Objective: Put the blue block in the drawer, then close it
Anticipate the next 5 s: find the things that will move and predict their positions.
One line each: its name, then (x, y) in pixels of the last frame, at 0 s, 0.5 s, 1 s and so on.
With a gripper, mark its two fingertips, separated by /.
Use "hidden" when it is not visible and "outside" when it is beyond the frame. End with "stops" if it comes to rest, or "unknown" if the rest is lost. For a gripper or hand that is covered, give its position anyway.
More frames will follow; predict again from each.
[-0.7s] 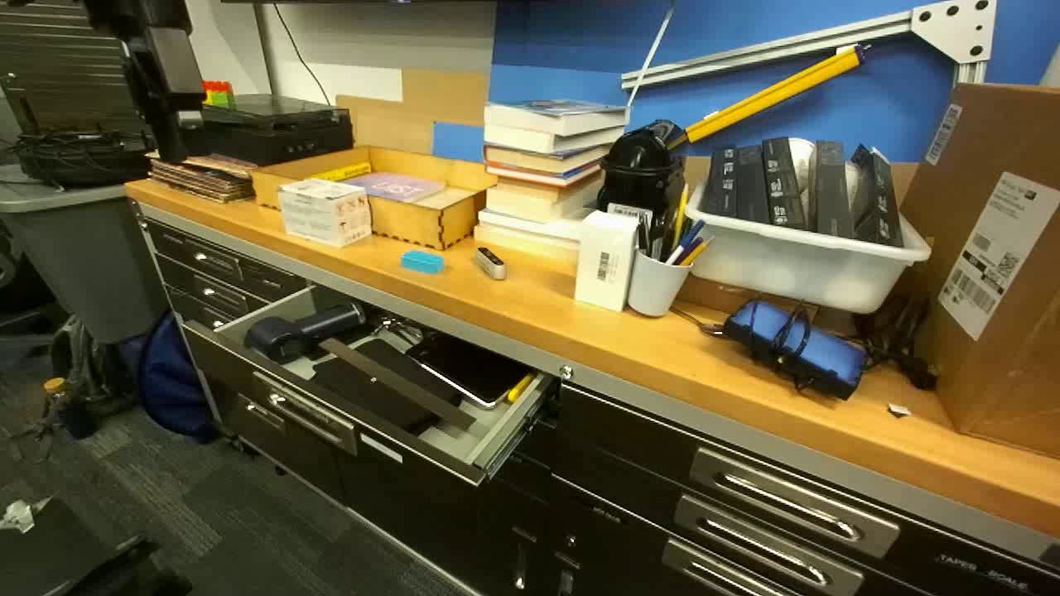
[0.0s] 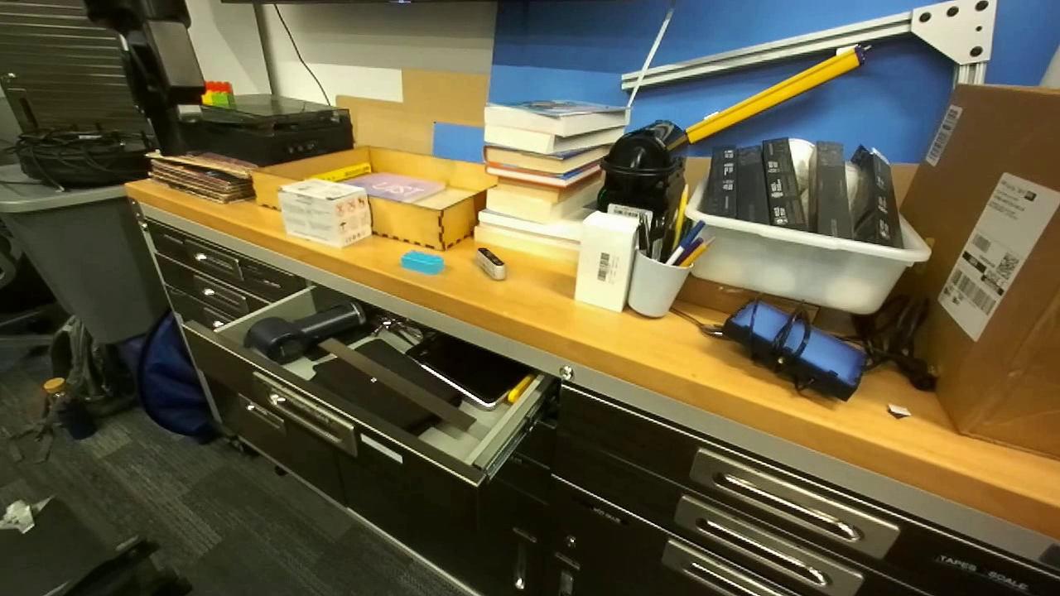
blue toy block: (422, 262) (422, 262) (422, 262) (422, 262) (422, 262) (422, 262) (421, 262) (400, 271) (377, 282) (358, 318) (346, 372)
gripper: (202, 149)/(180, 155) (202, 149)/(180, 155) (236, 167)/(212, 167) (341, 233)/(313, 220) (392, 243)/(365, 227) (428, 249)/(405, 233) (447, 260)/(427, 245) (437, 273)/(422, 261) (416, 278)/(410, 273) (379, 318)/(374, 311) (358, 342)/(350, 329)

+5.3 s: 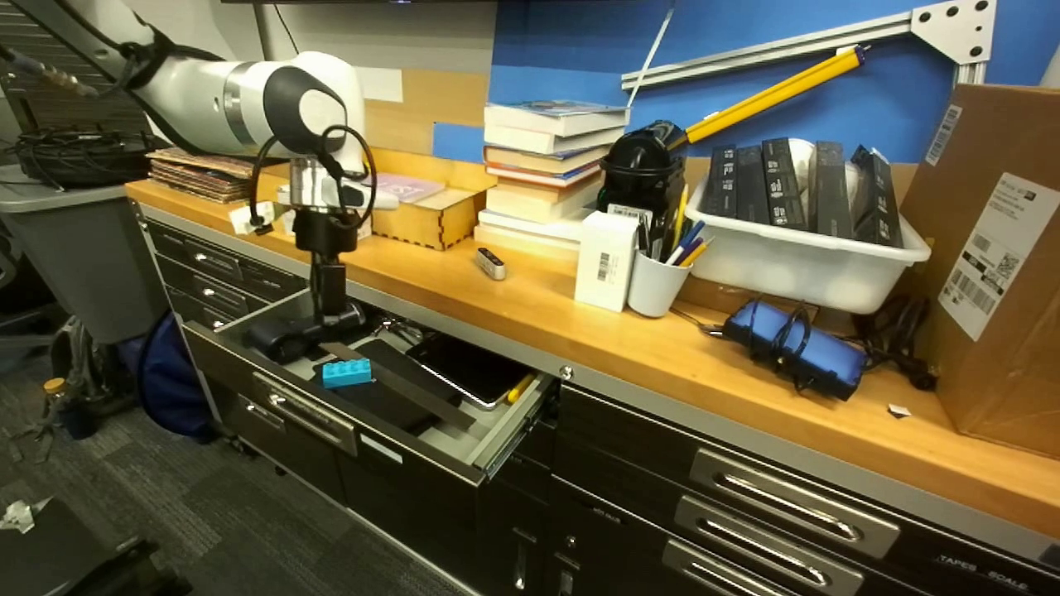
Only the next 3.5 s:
blue toy block: (346, 372) (346, 372) (346, 372) (360, 362) (394, 339) hidden hidden hidden
black drawer with metal handle: (371, 387) (371, 387) (371, 387) (383, 379) (414, 361) (434, 348) stops
gripper: (333, 341)/(325, 325) (262, 377)/(249, 358) (234, 427)/(220, 405) (257, 424)/(245, 400) (302, 373)/(288, 355) (339, 349)/(324, 333) (332, 339)/(318, 323) (272, 294)/(258, 279)

